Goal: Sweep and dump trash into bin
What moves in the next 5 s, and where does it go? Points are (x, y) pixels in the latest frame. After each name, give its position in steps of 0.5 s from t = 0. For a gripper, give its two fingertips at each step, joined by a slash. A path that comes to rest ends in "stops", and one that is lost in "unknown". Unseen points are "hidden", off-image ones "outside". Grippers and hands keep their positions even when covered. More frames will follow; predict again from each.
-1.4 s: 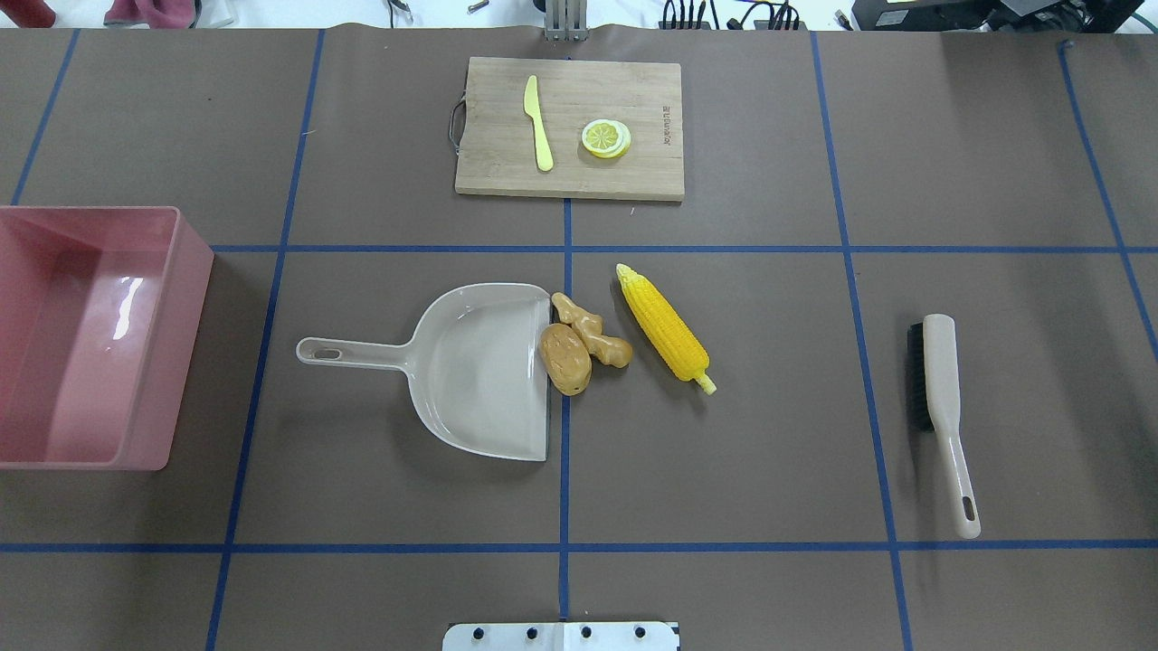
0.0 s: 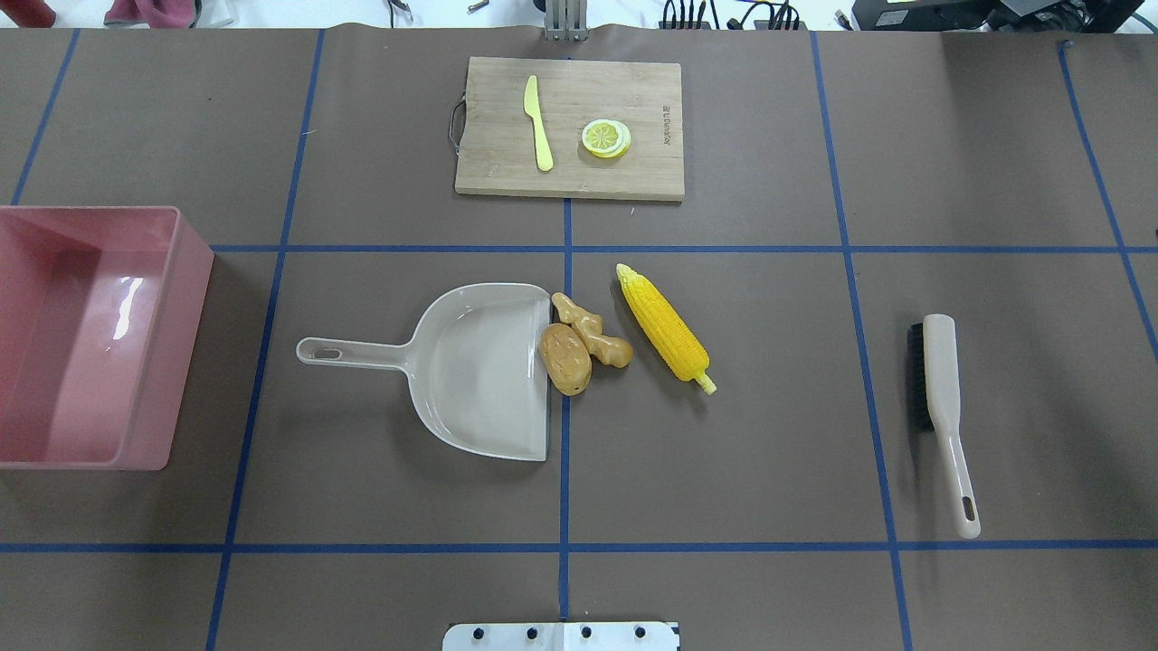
white brush with black bristles: (943, 412) (943, 412) (943, 412) (943, 412) (943, 412) (940, 412) (941, 405) (931, 373) (895, 327) (802, 320) (750, 349)
robot's left gripper: outside outside outside outside/(20, 244) (164, 268)/(189, 328) (280, 341)/(282, 411) (316, 358)/(315, 427) (312, 338)/(313, 407) (321, 326)/(324, 393) (347, 320)/(349, 384) (363, 327)/(364, 392)
robot's right gripper: outside (1021, 318)/(1096, 319) (971, 410)/(1043, 408) (922, 467)/(994, 468) (931, 488)/(1002, 487) (936, 489)/(978, 489) (943, 484)/(964, 483) (974, 455)/(995, 451) (931, 398)/(952, 387) (834, 372)/(853, 361) (784, 417)/(802, 405)

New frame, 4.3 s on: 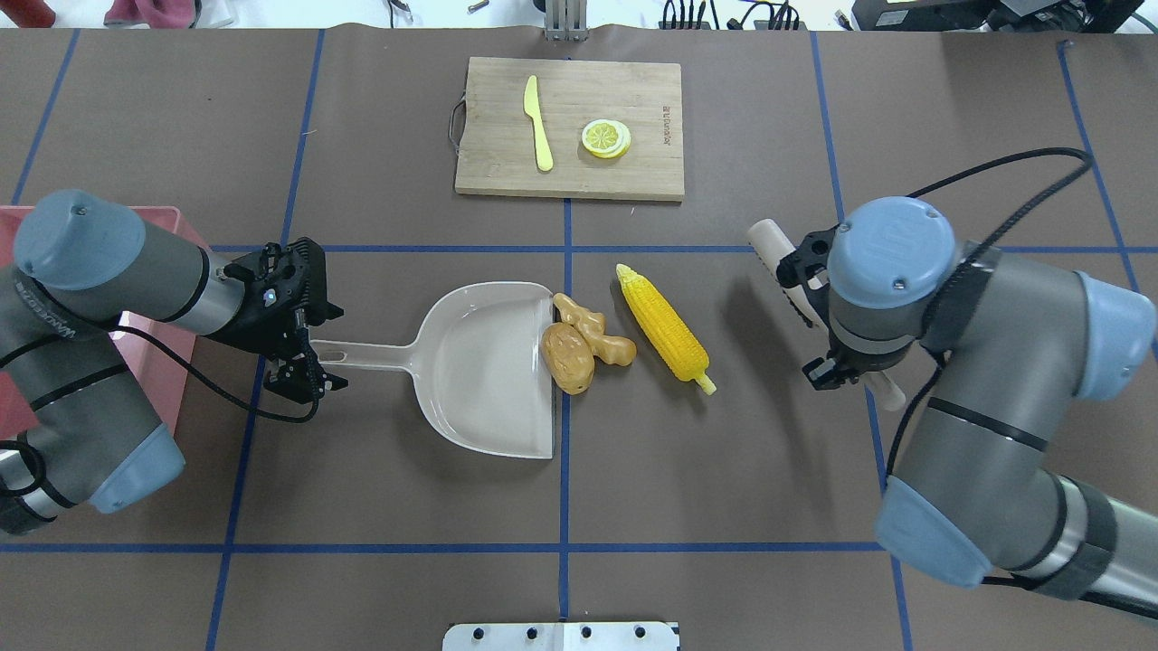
white plastic dustpan: (461, 367) (461, 367) (461, 367) (461, 367) (461, 367) (459, 368) (450, 369) (436, 346) stops
white brush with black bristles: (818, 309) (766, 343) (713, 357) (661, 368) (609, 379) (569, 400) (538, 408) (527, 398) (553, 380) (608, 347) (709, 285)
yellow corn cob: (664, 327) (664, 327) (634, 336) (600, 347) (565, 358) (528, 377) (504, 387) (492, 366) (499, 366) (509, 371) (510, 372)
tan ginger root: (595, 333) (595, 333) (574, 338) (549, 344) (524, 349) (485, 356) (462, 358) (447, 335) stops
brown potato: (568, 358) (568, 358) (552, 374) (534, 393) (515, 411) (484, 420) (457, 423) (450, 397) (455, 396) stops
robot's left gripper: (341, 320)/(344, 384) (360, 325)/(361, 390) (364, 323)/(366, 388) (363, 324)/(364, 389) (361, 325)/(363, 390) (360, 326)/(361, 390) (360, 327)/(362, 387) (364, 347)/(365, 372) stops
robot's right gripper: (859, 377)/(878, 365) (797, 396)/(815, 384) (764, 448)/(782, 436) (704, 443)/(722, 431) (635, 449)/(653, 440) (580, 485)/(600, 478) (536, 495)/(557, 492) (516, 479)/(537, 478) (537, 466)/(558, 465) (591, 432)/(613, 434) (691, 365)/(712, 368)

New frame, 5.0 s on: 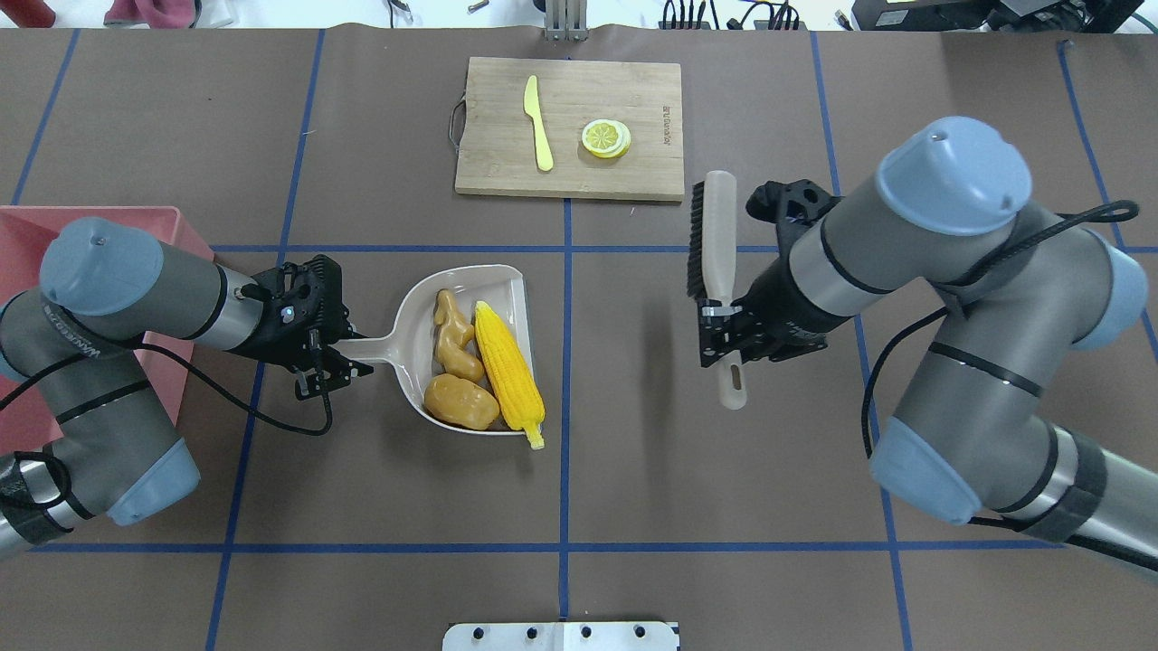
white plastic dustpan: (441, 349) (447, 345) (445, 332) (385, 296) (256, 259) (106, 263) (14, 295) (2, 336) (5, 365) (7, 373) (9, 381)
white brush with black bristles: (718, 278) (859, 276) (990, 297) (1059, 341) (1075, 351) (1070, 352) (1061, 354) stops
yellow corn cob: (510, 373) (518, 368) (518, 354) (461, 312) (337, 267) (180, 260) (55, 286) (14, 323) (32, 348) (85, 349) (138, 351)
tan ginger root: (456, 338) (462, 335) (461, 322) (402, 284) (273, 250) (109, 257) (13, 277) hidden hidden hidden (60, 327)
brown potato: (461, 401) (470, 399) (470, 387) (412, 348) (289, 311) (135, 312) (24, 332) hidden hidden hidden (83, 325)
robot's left gripper: (371, 347)/(371, 372) (373, 348)/(374, 373) (381, 341)/(383, 366) (327, 301)/(330, 326) (176, 283)/(183, 307) (3, 301)/(12, 324) outside outside outside outside outside
robot's right gripper: (707, 360)/(728, 363) (872, 332)/(892, 332) (1008, 376)/(1029, 373) (1093, 429)/(1115, 426) (1099, 428)/(1121, 426) (1095, 428)/(1116, 425) (1080, 429)/(1100, 427) (1078, 430)/(1098, 428) (1062, 428)/(1113, 423) (1059, 373)/(1125, 366) (1156, 268)/outside

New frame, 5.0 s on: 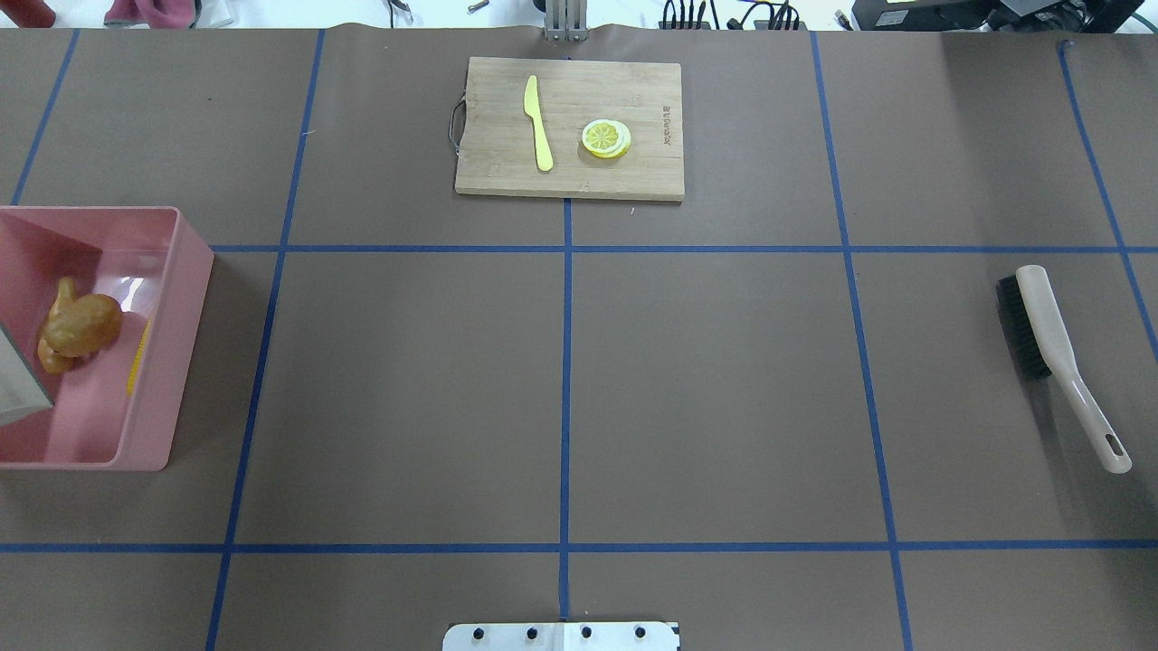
white plastic dustpan: (9, 382) (23, 325) (83, 299) (263, 350) (425, 386) (464, 395) stops
robot's left gripper: outside outside outside (170, 343)/(167, 372) (353, 366)/(348, 393) (394, 373)/(389, 399) (393, 371)/(388, 398) (386, 348)/(377, 402) (340, 299)/(332, 371) (164, 251)/(170, 320) outside

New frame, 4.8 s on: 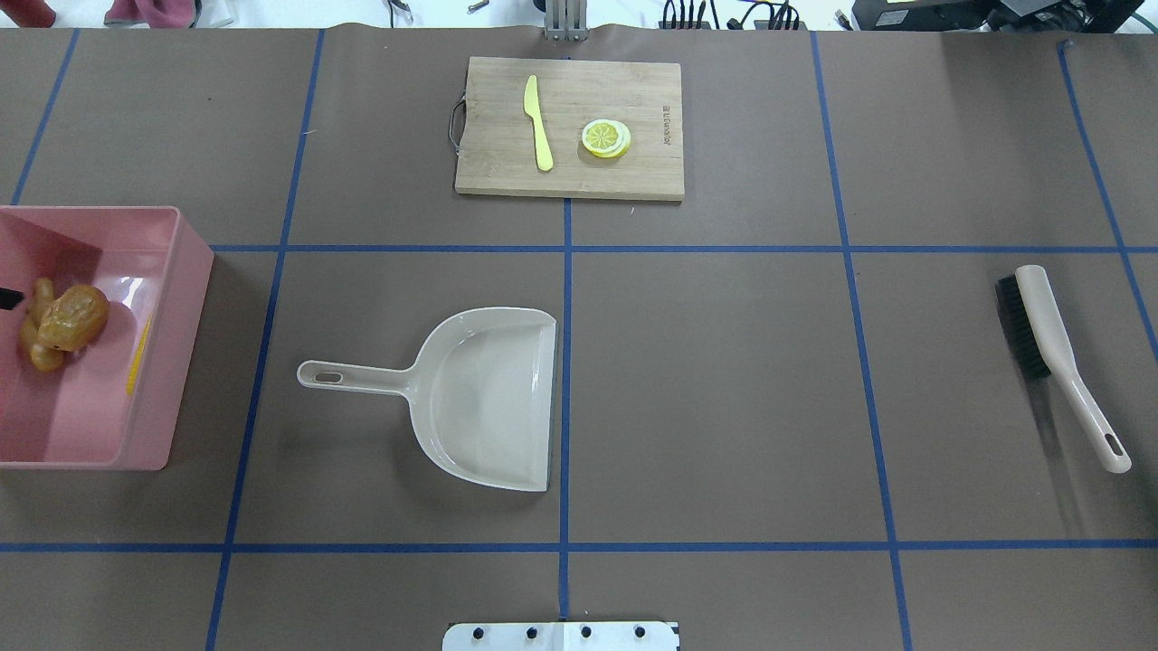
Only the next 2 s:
robot's left gripper: (8, 245)/(34, 303) outside outside outside outside

